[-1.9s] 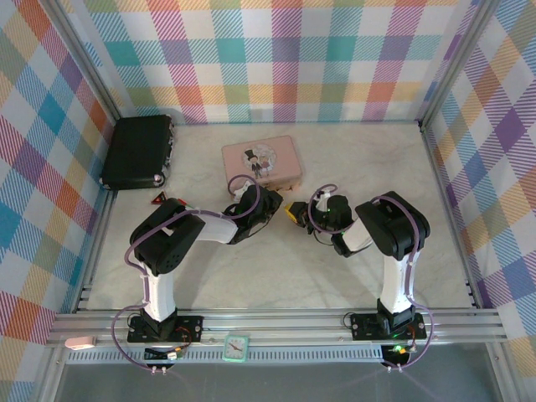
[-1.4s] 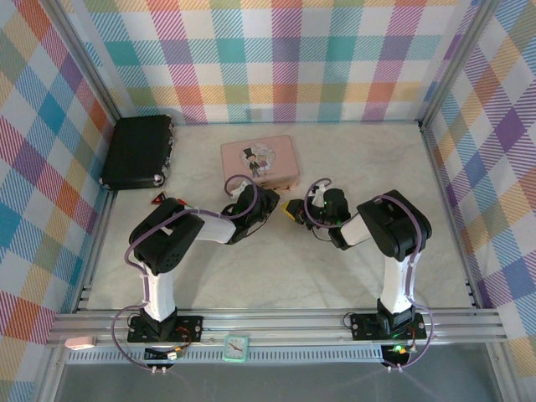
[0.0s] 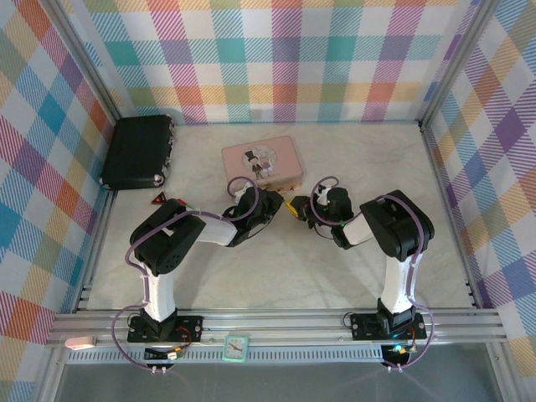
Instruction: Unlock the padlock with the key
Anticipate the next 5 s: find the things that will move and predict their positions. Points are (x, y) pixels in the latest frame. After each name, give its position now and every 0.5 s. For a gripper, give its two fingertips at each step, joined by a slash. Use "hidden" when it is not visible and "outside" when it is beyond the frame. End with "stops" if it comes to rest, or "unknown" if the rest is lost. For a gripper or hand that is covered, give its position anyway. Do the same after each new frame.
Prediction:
robot's left gripper: (280, 198)/(281, 197) (281, 200)/(282, 199) (280, 199)/(281, 198) (285, 201)/(286, 200) (285, 201)/(286, 199) (284, 200)/(285, 199) (282, 199)/(282, 198) (279, 197)/(280, 196) (281, 202)/(286, 194) (270, 207)/(278, 195) (278, 198)/(280, 193)

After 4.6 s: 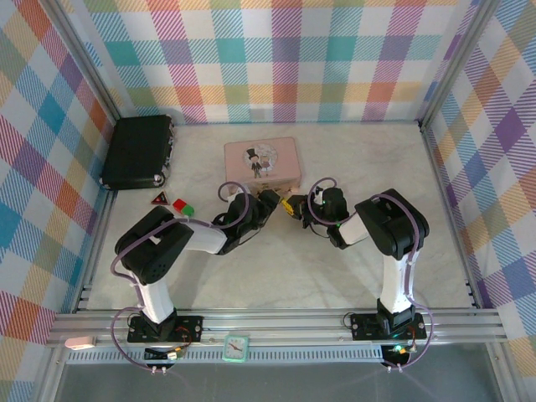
robot's left gripper: (269, 207)/(277, 195) (279, 196)/(280, 195) (279, 191)/(280, 189) (279, 182)/(279, 181) (279, 184)/(279, 183) (274, 200)/(275, 199) (267, 208)/(276, 200) (244, 204)/(257, 193) (257, 210)/(268, 202) (264, 208)/(275, 202) (264, 209)/(271, 206)
robot's right gripper: (284, 202)/(284, 202) (284, 202)/(284, 202) (284, 196)/(284, 196) (284, 188)/(284, 188) (285, 185)/(283, 192) (288, 199)/(289, 210) (294, 198)/(304, 204) (274, 207)/(288, 205) (276, 215)/(289, 211) (290, 213)/(303, 210) (296, 213)/(309, 211)

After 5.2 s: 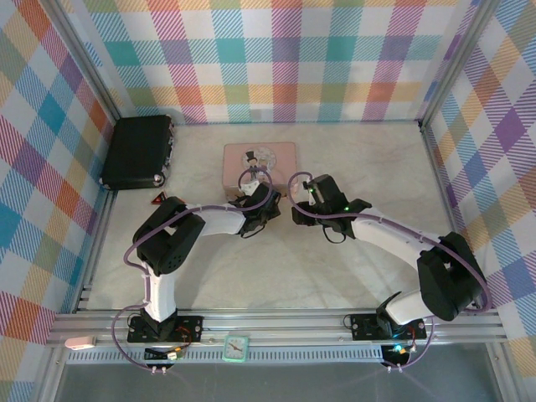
robot's left gripper: (265, 208)/(271, 206) (267, 208)/(271, 207) (273, 208)/(275, 206) (276, 205)/(278, 203) (277, 204)/(279, 202) (277, 201)/(278, 199) (280, 192)/(281, 191) (278, 179)/(279, 178) (277, 184)/(278, 183) (278, 199)/(279, 198) (274, 215)/(276, 213)
robot's right gripper: (296, 212)/(309, 211) (292, 214)/(304, 213) (290, 223)/(296, 227) (283, 211)/(285, 217) (282, 209)/(284, 213) (281, 207)/(281, 207) (282, 198)/(282, 199) (281, 185)/(281, 185) (280, 190)/(280, 191) (285, 197)/(285, 207) (297, 198)/(307, 206)

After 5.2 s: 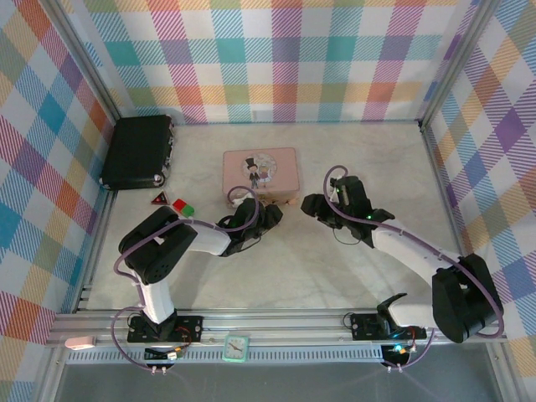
small brass padlock: hidden (273, 214) hidden hidden hidden hidden hidden hidden hidden (259, 202) (255, 199)
robot's left gripper: (271, 218)/(279, 212) (239, 211)/(256, 198) (219, 210)/(235, 195) (222, 209)/(238, 195) (220, 211)/(235, 197) (222, 211)/(236, 198) (231, 209)/(245, 198) (225, 202)/(240, 191) (223, 208)/(238, 196) (233, 211)/(245, 200) (244, 205)/(252, 196)
robot's right gripper: (303, 205)/(314, 211) (284, 212)/(298, 212) (263, 225)/(274, 217) (268, 220)/(276, 212) (267, 223)/(275, 215) (271, 219)/(273, 217) (270, 224)/(275, 219) (269, 222)/(278, 213) (269, 215)/(271, 213) (268, 213)/(269, 212) (264, 212)/(264, 211)

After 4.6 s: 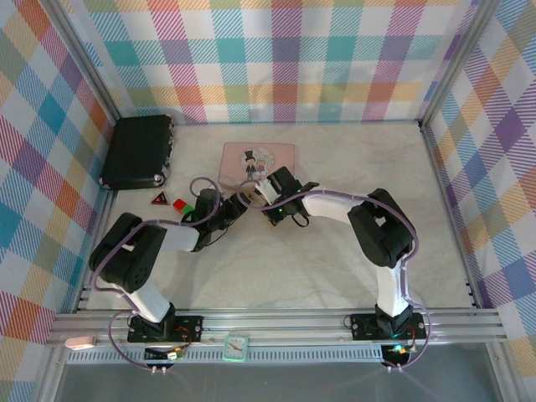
small brass padlock: (259, 202) (255, 199) (252, 197) (253, 195) (254, 193) (256, 194) (256, 194) (256, 193) (256, 193) (249, 193) (245, 197)
small key: hidden hidden hidden hidden hidden (262, 203) (261, 203) (261, 201) (261, 200) (252, 199) (249, 203)
robot's left gripper: (238, 210)/(248, 200) (244, 204)/(251, 194) (240, 203)/(246, 192) (245, 194)/(248, 189) (249, 188)/(249, 187) (250, 188)/(250, 188) (249, 188)/(249, 188) (247, 187)/(247, 187) (245, 186)/(245, 186) (234, 184)/(234, 184) (229, 187)/(229, 187)
robot's right gripper: (267, 214)/(268, 213) (262, 209)/(263, 209) (259, 209)/(260, 208) (259, 206)/(259, 206) (259, 205)/(262, 202) (275, 175)/(294, 174) (273, 165)/(294, 170) (280, 166)/(297, 174) (287, 168)/(302, 177) (289, 168)/(304, 177) (293, 168)/(308, 176)

